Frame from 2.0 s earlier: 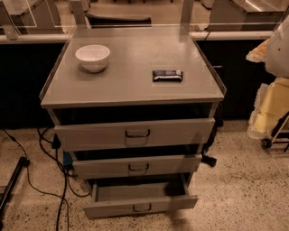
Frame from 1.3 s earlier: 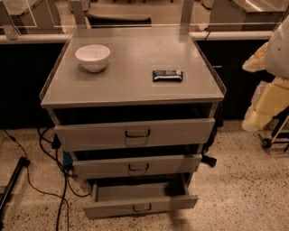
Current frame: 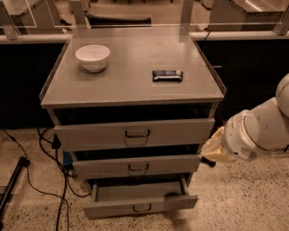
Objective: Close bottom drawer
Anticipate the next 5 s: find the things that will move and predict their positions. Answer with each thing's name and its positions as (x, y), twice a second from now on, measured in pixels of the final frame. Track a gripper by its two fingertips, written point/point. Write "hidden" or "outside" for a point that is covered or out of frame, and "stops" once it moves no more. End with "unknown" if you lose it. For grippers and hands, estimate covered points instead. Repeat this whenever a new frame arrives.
robot gripper with yellow fingers: (202, 150)/(202, 153) (203, 158)/(203, 161) (203, 179)/(203, 182) (198, 204)/(198, 208) (195, 215)/(195, 218) (194, 218)/(194, 222) (195, 221)/(195, 224) (193, 221)/(193, 224) (192, 221)/(192, 224) (191, 220)/(191, 224) (186, 219)/(186, 222)

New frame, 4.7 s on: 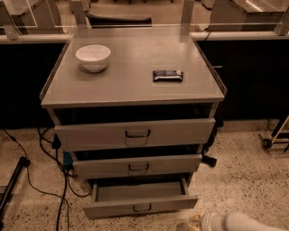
gray drawer with dark handle: (140, 198) (140, 198) (140, 198) (140, 198) (140, 198) (140, 197) (140, 194) (140, 191) (140, 188) stops
robot gripper with yellow fingers: (189, 220)/(189, 223) (184, 219)/(184, 222) (183, 218)/(182, 221) (180, 215)/(179, 218) (176, 210)/(175, 213) (172, 206)/(172, 208) (171, 201)/(170, 203) (170, 195)/(169, 198) (168, 191)/(168, 194) stops

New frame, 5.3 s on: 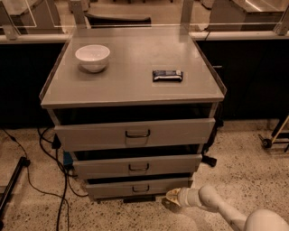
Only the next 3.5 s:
robot gripper with yellow fingers: (167, 194)/(166, 196) (171, 203)/(171, 207) (171, 203)/(170, 206) (174, 195)/(173, 215) (179, 186)/(177, 223) (187, 183)/(185, 221) (204, 177)/(200, 215) (218, 174)/(211, 211)

